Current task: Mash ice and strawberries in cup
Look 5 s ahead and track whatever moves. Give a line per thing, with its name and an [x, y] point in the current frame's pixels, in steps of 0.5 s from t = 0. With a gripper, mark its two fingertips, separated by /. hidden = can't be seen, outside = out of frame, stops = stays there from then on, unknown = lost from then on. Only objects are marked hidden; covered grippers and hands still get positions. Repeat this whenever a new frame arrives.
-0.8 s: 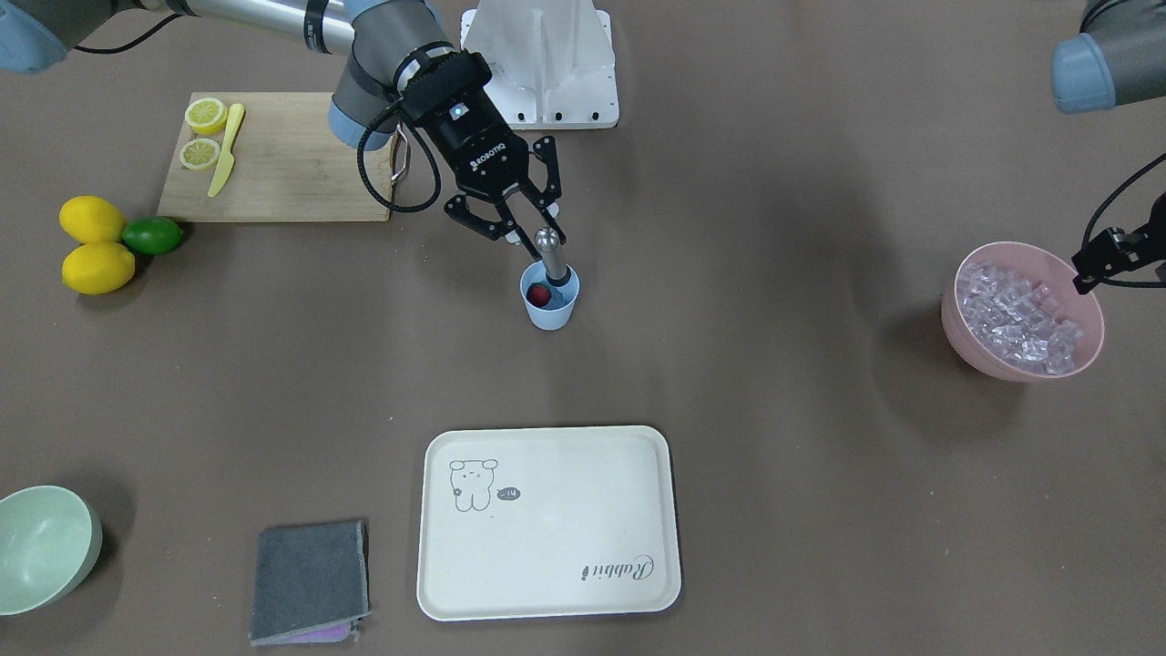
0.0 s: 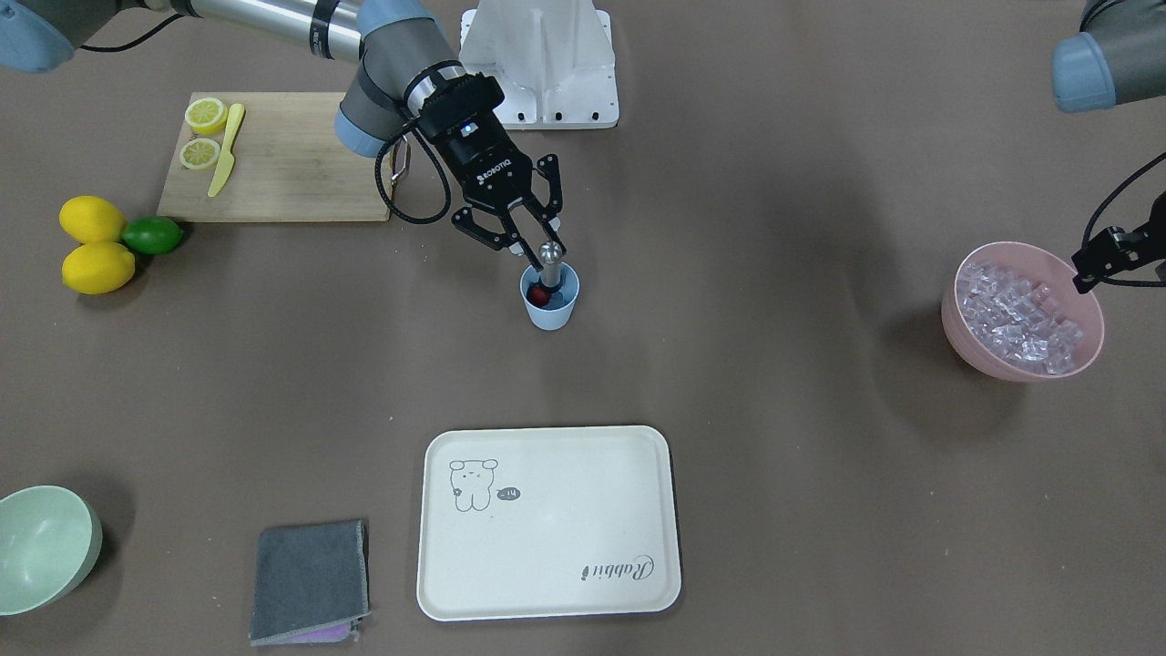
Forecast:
steel muddler with black tip: [552, 272] [553, 266] [553, 261] [553, 259] [549, 265] [518, 279] [437, 304] [355, 330] [275, 339] [208, 326] [184, 341]
robot's right gripper: [564, 263]/[544, 275] [566, 261]/[546, 274] [574, 233]/[553, 247] [567, 252]/[547, 266] [565, 261]/[546, 273] [568, 259]/[548, 272] [563, 246]/[540, 260] [446, 315]/[420, 326] [282, 359]/[255, 365] [211, 374]/[188, 375] [179, 395]/[157, 397]

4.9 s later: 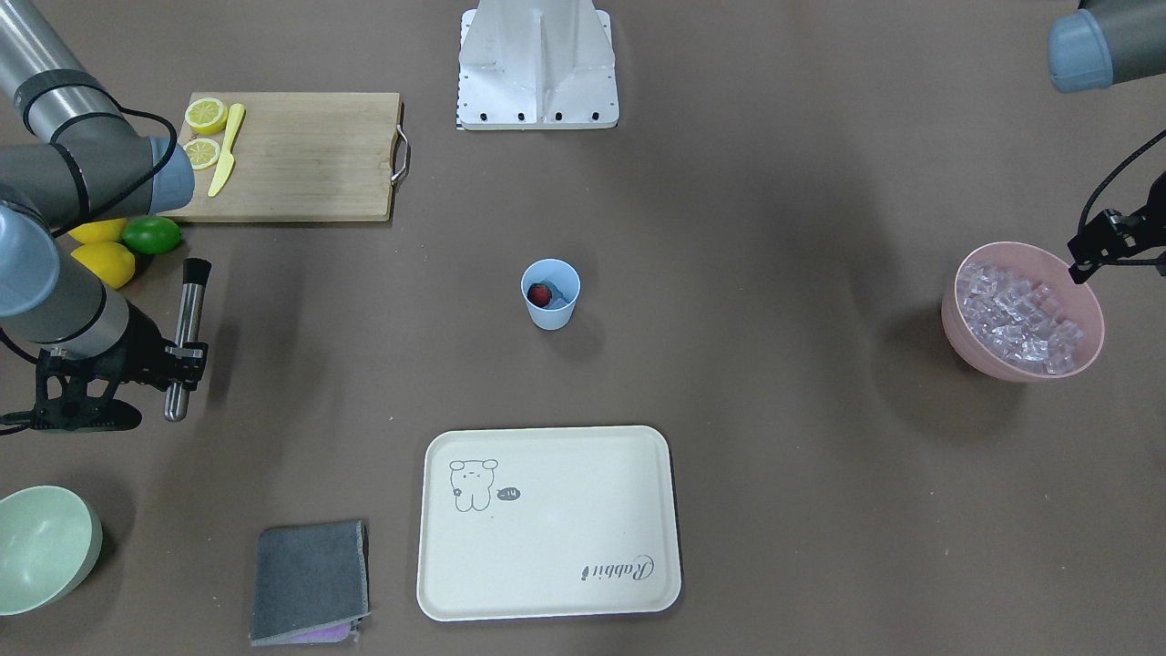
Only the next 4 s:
steel muddler with black tip: [186, 339] [173, 355] [159, 371] stops
robot's left gripper: [1159, 271]/[1079, 277] [1159, 270]/[1079, 277] [1159, 271]/[1078, 277] outside/[1088, 295] outside/[1153, 316] outside outside outside outside
robot's right gripper: [182, 391]/[160, 393] [166, 411]/[143, 413] [143, 414]/[90, 417] [4, 393]/outside outside outside outside stops

